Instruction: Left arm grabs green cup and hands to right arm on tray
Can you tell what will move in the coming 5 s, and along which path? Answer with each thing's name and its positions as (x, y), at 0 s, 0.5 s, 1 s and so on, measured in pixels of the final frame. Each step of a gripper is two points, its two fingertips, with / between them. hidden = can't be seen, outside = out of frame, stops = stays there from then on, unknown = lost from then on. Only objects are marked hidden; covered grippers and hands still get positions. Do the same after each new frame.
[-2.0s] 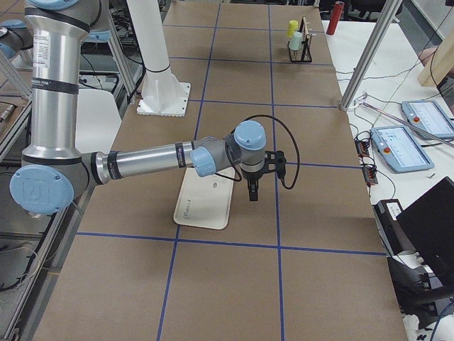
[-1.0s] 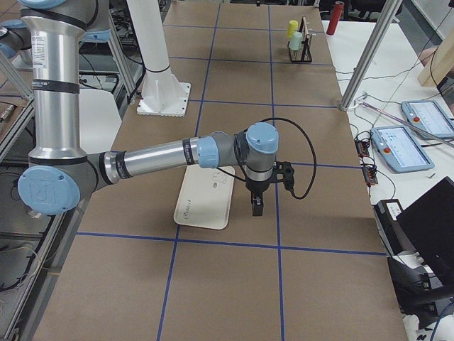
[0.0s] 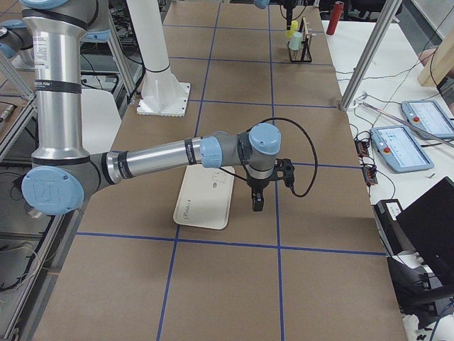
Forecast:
pale green cup: (296, 41) (296, 41) (296, 41) (296, 41) (296, 41) (296, 41) (296, 40) (294, 27) (291, 17) (277, 29) (264, 40)
robot's left gripper: (286, 22)/(286, 31) (294, 30)/(294, 39) (293, 34)/(293, 44) (292, 36)/(292, 45) (294, 37)/(294, 45) (295, 36)/(295, 45) (297, 34)/(297, 41) (298, 23)/(298, 29) (288, 12)/(288, 18) (270, 26)/(273, 29) (262, 42)/(267, 41)
robot's right gripper: (253, 186)/(256, 209) (252, 184)/(255, 207) (251, 185)/(254, 207) (251, 184)/(254, 206) (251, 184)/(254, 206) (250, 184)/(253, 206) (250, 184)/(253, 206) (250, 183)/(253, 204) (253, 174)/(257, 195) (265, 152)/(270, 172) (268, 116)/(268, 136)

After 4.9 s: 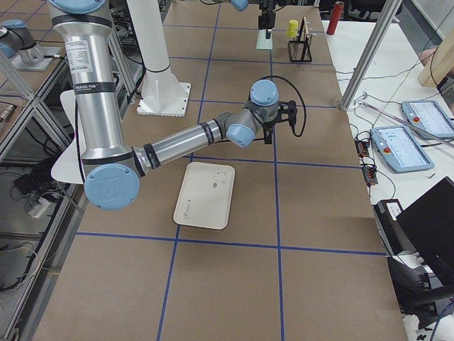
pale green cup: (265, 40) (263, 39) (261, 39) (254, 36) (248, 33) (240, 33) (237, 35) (234, 37) (231, 39) (231, 44) (231, 50)
robot's left gripper: (262, 40)/(267, 40) (261, 43)/(267, 39) (257, 42)/(264, 35) (252, 38)/(260, 30) (244, 38)/(252, 29) (236, 38)/(244, 29) (234, 38)/(242, 29) (230, 41)/(238, 32) (227, 43)/(236, 34) (226, 44)/(237, 32) (238, 40)/(249, 27)
robot's right gripper: (269, 121)/(269, 141) (260, 88)/(258, 108) (247, 65)/(244, 86) (239, 54)/(235, 73) (239, 48)/(234, 65) (239, 42)/(234, 59) (233, 41)/(229, 56) (230, 42)/(228, 50) (230, 42)/(228, 48) (228, 46)/(228, 47) (230, 55)/(230, 55)

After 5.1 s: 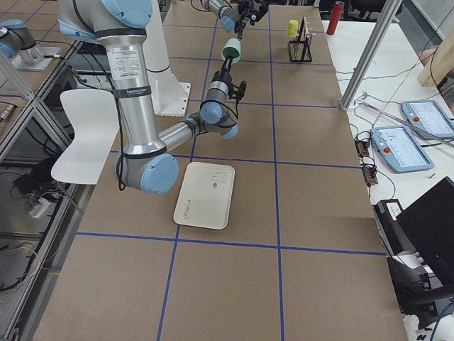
pale green cup: (231, 50) (240, 82) (246, 115) (232, 156) (219, 190) (211, 191) (205, 191) stops
robot's left gripper: (240, 40)/(251, 27) (251, 44)/(261, 34) (255, 49)/(264, 39) (256, 50)/(265, 42) (259, 49)/(267, 42) (259, 48)/(267, 41) (259, 47)/(267, 40) (262, 46)/(270, 38) (273, 31)/(279, 26) (278, 14)/(281, 13) (274, 1)/(273, 6)
robot's right gripper: (231, 57)/(231, 58) (242, 84)/(242, 84) (247, 122)/(246, 123) (245, 169)/(245, 170) (221, 192)/(221, 193) (208, 195)/(208, 196) (205, 198)/(205, 199) (207, 188)/(206, 200) (217, 179)/(215, 201) (232, 184)/(231, 206) (247, 182)/(247, 205)

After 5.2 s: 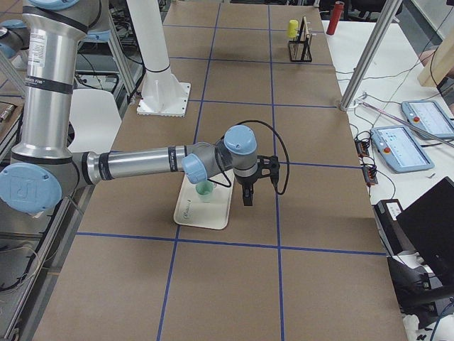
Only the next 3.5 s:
robot's left gripper: outside/(267, 5) outside outside stops
robot's right gripper: (250, 180)/(250, 203) (253, 180)/(253, 202) (254, 180)/(254, 201) (256, 181)/(258, 201) (258, 177)/(260, 198) stops

